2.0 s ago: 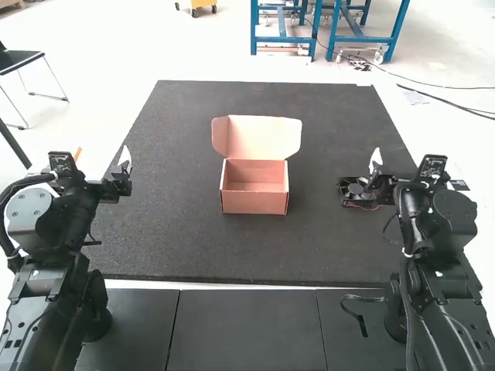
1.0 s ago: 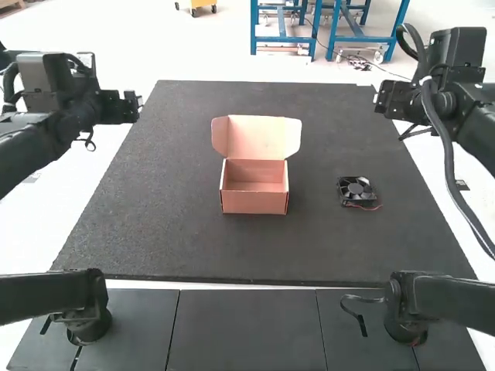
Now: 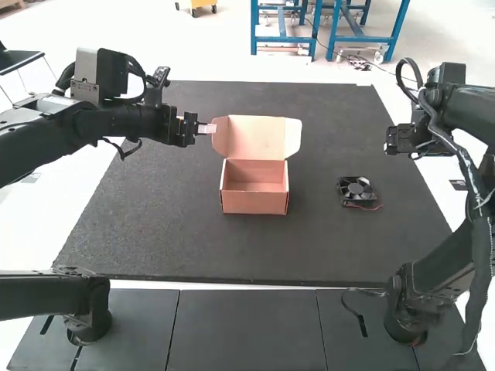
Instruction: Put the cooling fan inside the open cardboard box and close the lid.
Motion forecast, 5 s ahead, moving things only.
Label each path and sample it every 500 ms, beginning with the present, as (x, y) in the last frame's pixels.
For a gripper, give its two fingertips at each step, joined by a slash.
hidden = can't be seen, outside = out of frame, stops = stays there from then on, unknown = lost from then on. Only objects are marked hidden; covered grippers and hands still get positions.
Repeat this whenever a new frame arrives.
black cooling fan: (357, 192) (357, 192) (357, 192) (357, 192) (357, 192) (357, 192) (357, 192) (357, 192) (356, 192) (353, 192) (350, 179)
robot's left gripper: (184, 123)/(211, 127) (171, 131)/(199, 137) (170, 141)/(198, 149) (170, 142)/(198, 150) (169, 140)/(197, 148) (168, 135)/(196, 143) (168, 135)/(196, 142) (168, 133)/(197, 140) (168, 132)/(196, 139) (167, 125)/(196, 132) (167, 124)/(196, 131)
robot's right gripper: (392, 153)/(428, 152) (381, 163)/(415, 160) (376, 176)/(407, 174) (373, 178)/(404, 177) (372, 188)/(402, 187) (369, 190)/(398, 189) (369, 191)/(398, 190) (371, 190)/(400, 188) (370, 193)/(390, 194) (365, 193)/(370, 193) (364, 189)/(364, 189)

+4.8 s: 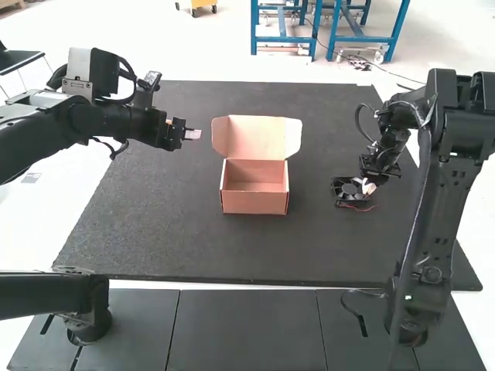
black cooling fan: (351, 192) (348, 159) (334, 139) (298, 164) (280, 170) (267, 168) (260, 166) (253, 175) (254, 174) (258, 167) (259, 166)
robot's left gripper: (167, 125)/(196, 132) (168, 126)/(197, 133) (163, 138)/(194, 143) (159, 142)/(191, 146) (158, 146)/(189, 149) (156, 144)/(188, 148) (152, 141)/(185, 143) (151, 139)/(184, 140) stops
robot's right gripper: (367, 192)/(367, 192) (365, 162)/(365, 162) (356, 139)/(356, 139) (318, 159)/(318, 159) (300, 158)/(300, 158) (289, 157)/(289, 157) (282, 153)/(282, 153) (269, 165)/(269, 165) (266, 161)/(267, 161) (277, 157)/(277, 157) (275, 155)/(275, 155)

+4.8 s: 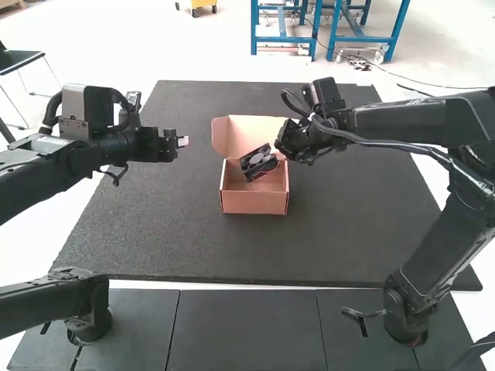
black cooling fan: (259, 162) (259, 171) (259, 180) (258, 189) stops
robot's left gripper: (151, 141)/(184, 139) (151, 141)/(184, 139) (152, 141)/(184, 138) (152, 140)/(184, 138) (154, 146)/(186, 143) (157, 136)/(189, 134) (164, 133)/(196, 131) (167, 133)/(197, 131) (171, 129)/(201, 127) (184, 130)/(214, 129) (184, 129)/(214, 128)
robot's right gripper: (275, 151)/(275, 151) (273, 158)/(273, 158) (267, 161)/(267, 161) (262, 158)/(271, 163) (260, 150)/(280, 152) (283, 134)/(305, 130) (312, 139)/(334, 135) (305, 133)/(326, 129) (300, 134)/(320, 131) (298, 131)/(318, 129) (296, 127)/(315, 125)

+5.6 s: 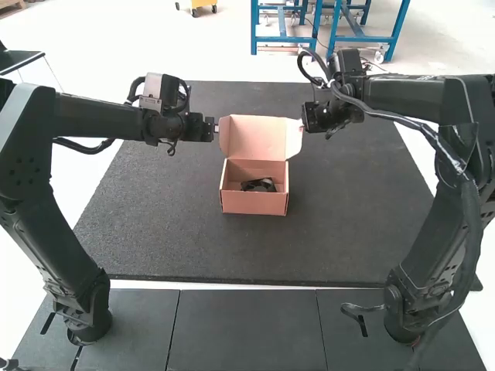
robot's left gripper: (184, 129)/(214, 128) (184, 129)/(214, 128) (184, 129)/(214, 128) (196, 127)/(225, 128) (194, 134)/(224, 135) (191, 129)/(222, 131) (191, 131)/(221, 133) (195, 135)/(225, 137) (190, 128)/(221, 132) (174, 126)/(207, 130) (173, 141)/(205, 148)
robot's right gripper: (300, 126)/(307, 125) (301, 125)/(301, 125) (292, 125)/(292, 125) (292, 125)/(292, 125) (293, 132)/(294, 132) (290, 142)/(290, 142) (290, 146)/(290, 146) (284, 152)/(284, 152) (287, 163)/(287, 163) stops

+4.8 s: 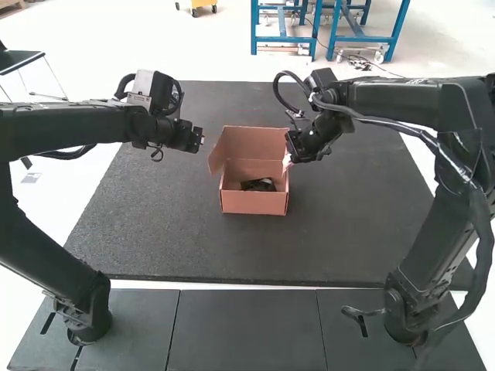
robot's left gripper: (165, 135)/(198, 140) (185, 144)/(216, 152) (186, 142)/(217, 150) (186, 141)/(218, 149) (187, 141)/(218, 149) (187, 143)/(218, 151) (187, 143)/(218, 151) (186, 147)/(217, 155) (181, 144)/(212, 152) (175, 123)/(207, 129) (182, 117)/(214, 123)
robot's right gripper: (287, 164)/(287, 164) (287, 164)/(287, 164) (286, 162)/(286, 162) (284, 159)/(284, 159) (285, 156)/(285, 156) (286, 148)/(286, 148) (289, 157)/(289, 157) (291, 169)/(291, 169) (283, 177)/(304, 172) (286, 151)/(311, 144) (290, 137)/(316, 131)

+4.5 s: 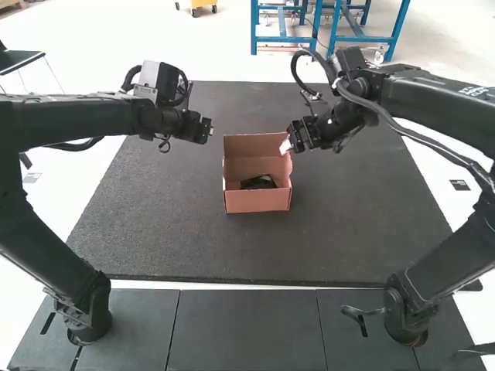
pink cardboard box with lid: (258, 172) (258, 174) (258, 175) (257, 179) (257, 184) stops
robot's left gripper: (175, 123)/(207, 129) (182, 117)/(214, 123) (193, 122)/(224, 130) (195, 134)/(226, 142) (195, 157)/(224, 166) (199, 173)/(228, 183) (177, 130)/(209, 135) (159, 127)/(192, 131) (144, 147)/(178, 152) (134, 159)/(167, 166) (123, 160)/(159, 172)
robot's right gripper: (286, 151)/(311, 144) (290, 137)/(316, 131) (290, 138)/(319, 131) (291, 138)/(319, 131) (294, 137)/(322, 131) (294, 137)/(323, 132) (294, 128)/(324, 123) (320, 111)/(354, 112) (358, 138)/(391, 145) (361, 167)/(397, 169) (367, 166)/(405, 167)

